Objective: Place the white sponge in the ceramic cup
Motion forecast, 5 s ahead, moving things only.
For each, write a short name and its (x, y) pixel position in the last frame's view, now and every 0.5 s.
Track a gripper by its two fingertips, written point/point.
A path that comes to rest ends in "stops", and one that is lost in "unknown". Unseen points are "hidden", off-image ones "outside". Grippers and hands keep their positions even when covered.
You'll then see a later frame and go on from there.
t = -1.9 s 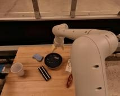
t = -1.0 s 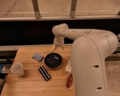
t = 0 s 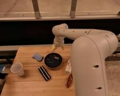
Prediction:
robot's right gripper: (53, 52)/(62, 50) (51, 52)/(60, 49) (43, 50)/(51, 45) (41, 49)/(49, 44) (40, 50)/(47, 45) (40, 51)/(47, 46) (37, 56)/(44, 50) (36, 57)/(42, 51) (35, 57)/(41, 52) stops

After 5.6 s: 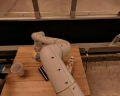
blue-grey sponge: (38, 57) (38, 58) (37, 58) (38, 58) (39, 57) (40, 53) (41, 49) (39, 48) (35, 48) (29, 48) (27, 49)
robot's right gripper: (35, 59)/(40, 54) (35, 59)/(40, 55) (36, 58)/(38, 56) (37, 57)/(38, 56) (38, 55)/(38, 54) (40, 50)/(40, 50) (41, 47)/(41, 47) (39, 46)/(39, 45) (35, 45)/(36, 45) (29, 46)/(29, 45) (27, 46)/(27, 45)

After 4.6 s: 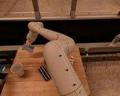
blue-grey sponge: (28, 48) (27, 49) (26, 50) (24, 51) (21, 53) (16, 56) (13, 58) (10, 63) (11, 66) (12, 67) (13, 67)
robot's right gripper: (28, 46)/(28, 45) (26, 46)/(27, 46) (25, 48)/(25, 47) (24, 48)/(25, 48) (20, 51)/(20, 50) (14, 53)/(15, 53) (12, 56)/(12, 55) (9, 61)/(10, 60) (10, 64)/(10, 63) (12, 65)/(12, 65) (11, 66)/(14, 63)

